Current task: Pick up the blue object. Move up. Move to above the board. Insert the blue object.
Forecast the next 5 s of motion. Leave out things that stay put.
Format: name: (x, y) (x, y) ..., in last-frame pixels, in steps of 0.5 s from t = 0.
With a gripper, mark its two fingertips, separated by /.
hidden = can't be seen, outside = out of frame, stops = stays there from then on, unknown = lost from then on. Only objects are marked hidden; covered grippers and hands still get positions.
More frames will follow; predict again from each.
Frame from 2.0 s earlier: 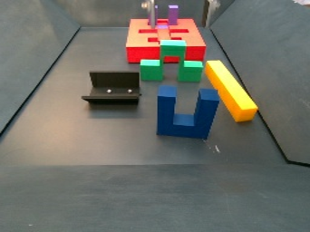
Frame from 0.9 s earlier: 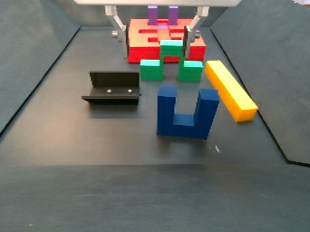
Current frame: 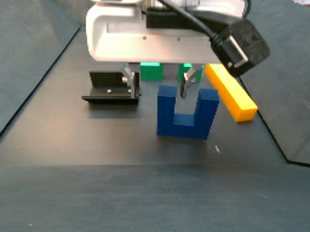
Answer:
blue U-shaped block: (187, 112) (187, 112) (186, 113) (188, 114) (189, 115) (191, 105) (199, 60) (207, 15) (201, 0) hidden hidden
gripper: (134, 94)/(179, 96) (134, 107)/(177, 110) (153, 112)/(173, 114) (155, 114)/(175, 116) (156, 115)/(175, 117) (156, 112)/(176, 114) (155, 91)/(177, 94) (157, 3)/(188, 7) outside outside outside

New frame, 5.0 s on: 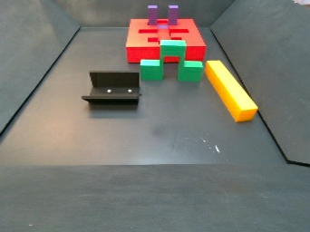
blue U-shaped block: hidden hidden hidden hidden hidden (163, 2) (162, 10) (162, 20) (164, 23) (166, 24) (166, 26)
gripper: outside outside outside outside outside outside (140, 7)/(154, 7) (141, 19)/(154, 19) (144, 21)/(157, 21) (146, 22)/(159, 22) (146, 25)/(159, 25)

